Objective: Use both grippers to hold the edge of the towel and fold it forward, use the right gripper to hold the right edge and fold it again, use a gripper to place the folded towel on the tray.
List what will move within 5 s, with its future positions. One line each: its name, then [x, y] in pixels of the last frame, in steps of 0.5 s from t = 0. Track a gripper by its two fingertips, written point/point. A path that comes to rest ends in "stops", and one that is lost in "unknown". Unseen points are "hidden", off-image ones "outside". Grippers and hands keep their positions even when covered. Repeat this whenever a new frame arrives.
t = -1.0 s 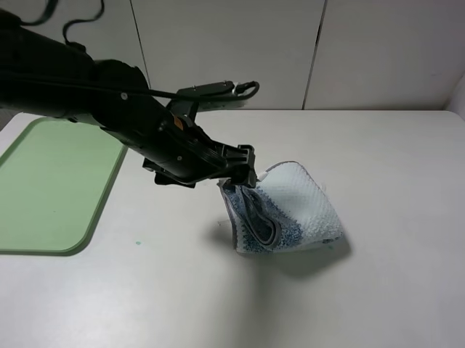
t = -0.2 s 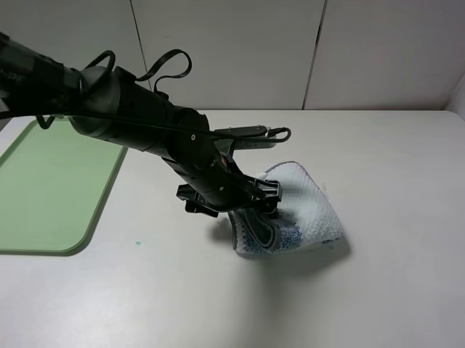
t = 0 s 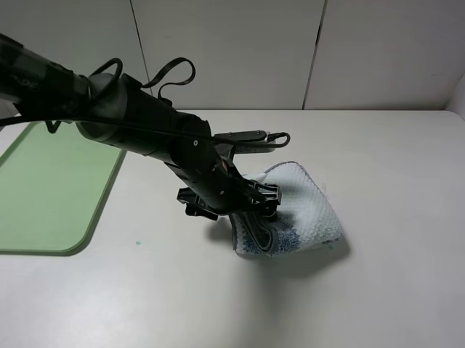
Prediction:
folded blue and white towel: [283, 210] [283, 210] [284, 209] [279, 207] [252, 197] [226, 187] [179, 167] [125, 145] [87, 140] [75, 149] [66, 164]
black robot gripper: [274, 220]/[217, 220] [269, 219]/[227, 219] [264, 219]/[238, 218] [255, 214]/[242, 213] [233, 196]/[219, 193] [211, 177]/[196, 174] [165, 154]/[150, 150] [110, 132]/[94, 128] [71, 127]/[55, 124] [58, 141]/[43, 138] [59, 158]/[16, 155]

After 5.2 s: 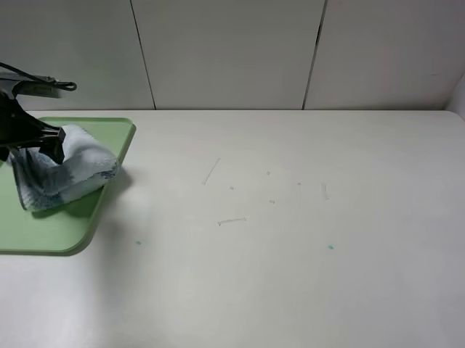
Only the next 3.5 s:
black robot gripper: [60, 164]/[4, 161] [49, 155]/[0, 152] [10, 143]/[0, 141] outside outside outside outside outside

